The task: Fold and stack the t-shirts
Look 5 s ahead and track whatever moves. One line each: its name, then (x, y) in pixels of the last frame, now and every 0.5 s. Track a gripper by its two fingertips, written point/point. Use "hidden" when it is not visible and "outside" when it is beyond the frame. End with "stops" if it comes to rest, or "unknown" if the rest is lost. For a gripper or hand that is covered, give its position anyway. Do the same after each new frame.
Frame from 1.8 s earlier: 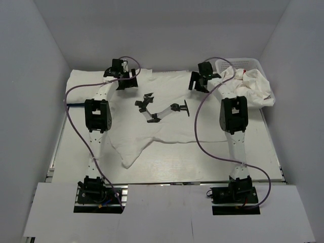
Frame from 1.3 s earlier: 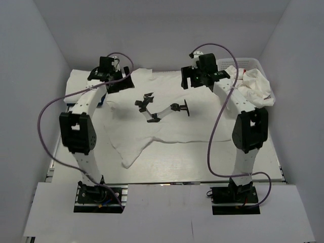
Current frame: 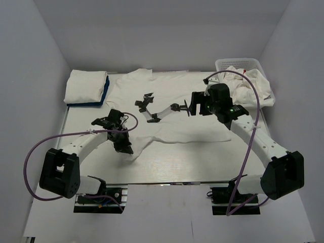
white t-shirt with robot arm print: (161, 111) (161, 112) (162, 112) (162, 112) (162, 113) (162, 113) (162, 113) (163, 115) (165, 118) (164, 117) (161, 114)
robot's left gripper: (133, 153)/(133, 153) (142, 167)/(142, 167) (142, 167)/(157, 173) (122, 136)/(139, 131) (122, 136)/(136, 130) (122, 135)/(136, 129) (121, 135)/(135, 129) (119, 131)/(133, 125) (119, 126)/(133, 121) (129, 124)/(142, 118) (118, 117)/(132, 112)
robot's right gripper: (189, 108)/(204, 107) (190, 112)/(205, 110) (190, 113)/(206, 112) (171, 130)/(184, 123) (153, 147)/(158, 134) (144, 147)/(146, 133) (144, 144)/(144, 144) (165, 156)/(165, 156) (166, 148)/(175, 135) (189, 125)/(204, 125) (188, 132)/(202, 133)

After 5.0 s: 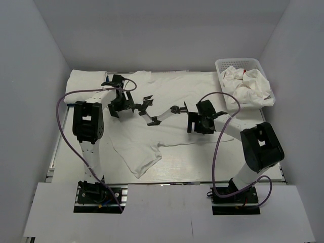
white t-shirt with robot arm print: (161, 114) (160, 114) (159, 113) (158, 113) (158, 113) (158, 114) (159, 114) (160, 113) (160, 106) (160, 101) (160, 98)
robot's left gripper: (118, 117)/(132, 112) (114, 106)/(128, 103) (114, 149)/(129, 141) (119, 176)/(131, 167) (129, 170)/(129, 170) (127, 175)/(127, 175) (125, 178)/(125, 178) (132, 149)/(132, 149) (137, 105)/(137, 105) (133, 87)/(133, 87) (127, 81)/(127, 81)
robot's right gripper: (188, 132)/(202, 133) (181, 122)/(195, 122) (194, 119)/(209, 123) (202, 116)/(216, 122) (211, 124)/(224, 132) (214, 138)/(227, 148) (217, 141)/(220, 143) (218, 143)/(218, 143) (218, 118)/(218, 118) (218, 106)/(218, 106) (217, 99)/(217, 99)

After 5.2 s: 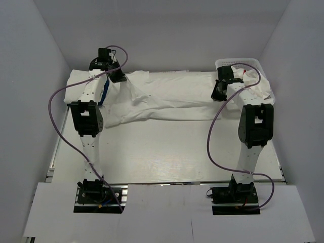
white t-shirt with robot arm print: (160, 98) (160, 98) (160, 98) (162, 102) (164, 110) (165, 114) stops
robot's left gripper: (126, 80)/(126, 80) (123, 83)/(135, 77) (119, 120)/(132, 113) (120, 124)/(132, 117) (110, 150)/(124, 141) (109, 128)/(123, 119) (135, 115)/(148, 109) (146, 112)/(146, 112) (148, 109)/(151, 108) (143, 101)/(157, 100) (133, 119)/(148, 117)
robot's right gripper: (215, 100)/(215, 100) (202, 92)/(214, 95) (192, 111)/(206, 114) (195, 113)/(209, 115) (202, 128)/(217, 129) (198, 124)/(213, 124) (200, 113)/(215, 115) (203, 112)/(218, 114) (204, 114)/(219, 116) (202, 116)/(217, 118) (200, 116)/(216, 118)

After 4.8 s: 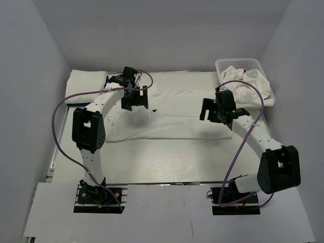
white t-shirt with robot arm print: (166, 114) (166, 114) (166, 114) (166, 114) (166, 114) (166, 114) (166, 114) (167, 114) (167, 114) (166, 115) (161, 127)
robot's left gripper: (133, 110)/(148, 108) (136, 116)/(150, 113) (143, 105)/(156, 102) (141, 103)/(155, 102) (140, 106)/(152, 106) (148, 106)/(148, 106) (158, 109)/(158, 109) (152, 103)/(164, 106) (137, 90)/(153, 90) (123, 134)/(138, 132) (112, 156)/(128, 152)
robot's right gripper: (201, 116)/(216, 118) (201, 117)/(216, 118) (202, 115)/(218, 117) (203, 115)/(219, 117) (203, 115)/(219, 117) (203, 117)/(218, 118) (203, 118)/(218, 119) (202, 118)/(217, 119) (200, 118)/(215, 119) (197, 131)/(211, 131) (192, 143)/(207, 143)

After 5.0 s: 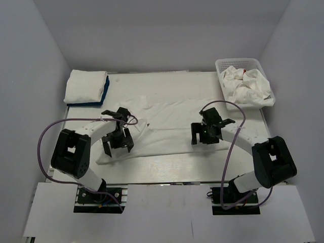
robot's left gripper: (112, 156)/(128, 152) (122, 92)/(138, 87) (122, 94)/(135, 89) (132, 95)/(133, 95) (128, 97)/(133, 96) (129, 97)/(137, 95) (130, 98)/(137, 98) (127, 100)/(134, 100) (132, 100)/(132, 100) stops
robot's right gripper: (192, 143)/(207, 143) (191, 107)/(207, 108) (201, 94)/(216, 96) (204, 91)/(219, 93) (201, 96)/(216, 97) (201, 96)/(215, 97) (201, 97)/(215, 98) (201, 97)/(215, 98) (199, 97)/(212, 99) (197, 96)/(210, 100) (203, 98)/(206, 99)

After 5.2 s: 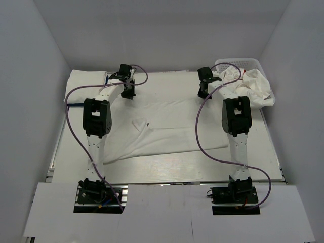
white t-shirt with robot arm print: (161, 127) (160, 128) (160, 134) (161, 139) (161, 139) (161, 139) (161, 139) (161, 139) (161, 138) (169, 128) (171, 120)
robot's left gripper: (131, 98)/(131, 98) (127, 100)/(127, 100) (124, 115)/(124, 115) (125, 136)/(126, 136) (113, 141)/(129, 134) (128, 135)/(142, 129) (136, 142)/(150, 137) (139, 147)/(153, 143) (127, 139)/(142, 134) (130, 122)/(144, 117) (162, 81)/(171, 75)
robot's right gripper: (204, 98)/(204, 98) (206, 101)/(206, 101) (209, 105)/(209, 105) (209, 114)/(209, 114) (207, 117)/(223, 122) (193, 113)/(207, 116) (205, 126)/(221, 128) (222, 132)/(236, 138) (211, 124)/(226, 129) (191, 128)/(205, 128) (168, 159)/(177, 150)

